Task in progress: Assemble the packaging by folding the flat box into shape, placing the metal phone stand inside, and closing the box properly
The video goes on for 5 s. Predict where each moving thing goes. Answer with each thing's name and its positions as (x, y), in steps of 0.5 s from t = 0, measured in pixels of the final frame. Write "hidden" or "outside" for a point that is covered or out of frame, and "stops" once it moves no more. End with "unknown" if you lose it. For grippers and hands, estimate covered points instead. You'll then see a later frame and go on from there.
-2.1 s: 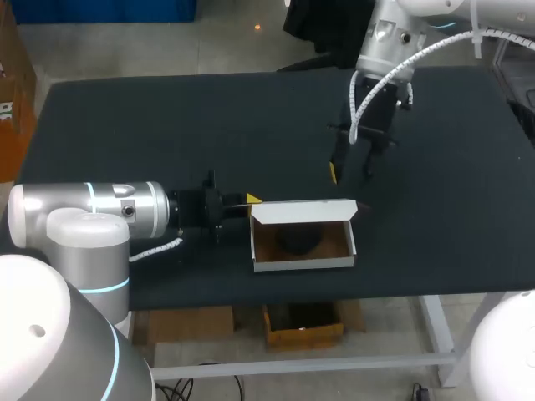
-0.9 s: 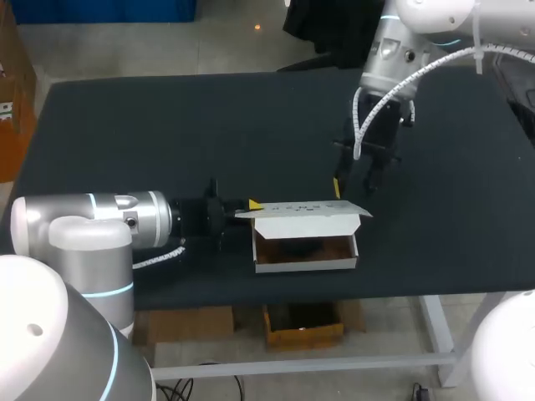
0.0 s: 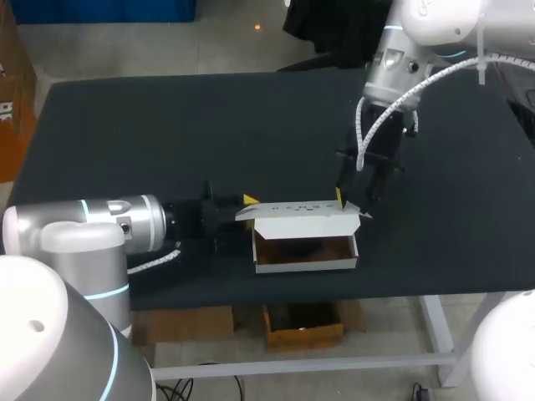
robot's left gripper: (252, 210) (229, 217) (207, 203) (203, 186) (211, 183) (224, 180) (231, 188) (235, 191) (235, 186) (244, 188) (244, 200)
robot's right gripper: (357, 206) (356, 208) (354, 209) (354, 209) (353, 211) (353, 213) (356, 221) (354, 221) (355, 224) stops

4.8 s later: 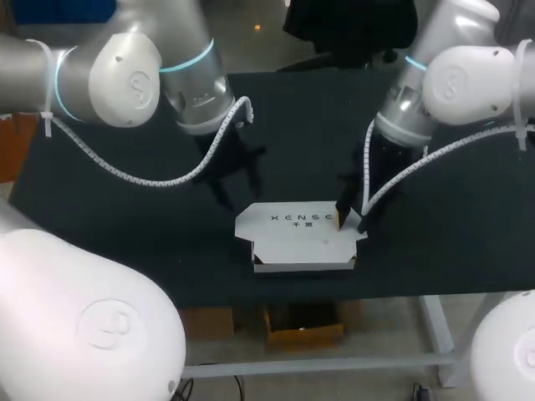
robot's left gripper: (243, 196) (250, 207) (250, 214) (251, 222) (253, 224) stops

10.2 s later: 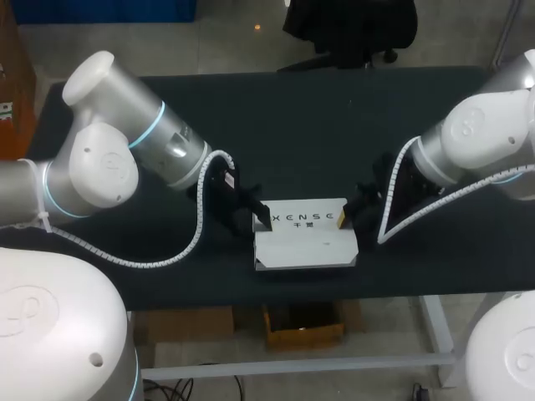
robot's left gripper: (259, 227) (259, 225) (258, 222) (259, 221) (260, 218) (259, 216) (259, 213) (258, 211) (258, 208) (258, 204) (257, 202)
robot's right gripper: (353, 227) (351, 222) (350, 219) (351, 220) (352, 219) (351, 217) (351, 214) (350, 212) (351, 209) (350, 206) (348, 204)

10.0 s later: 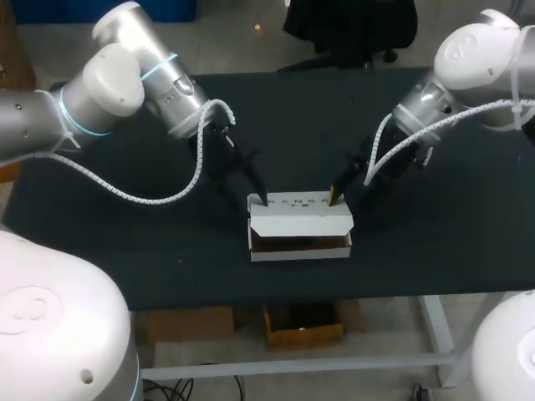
robot's left gripper: (255, 204) (251, 202) (242, 194) (247, 183) (256, 189) (260, 201) (267, 211) (271, 211) (273, 213) (265, 207) (270, 203)

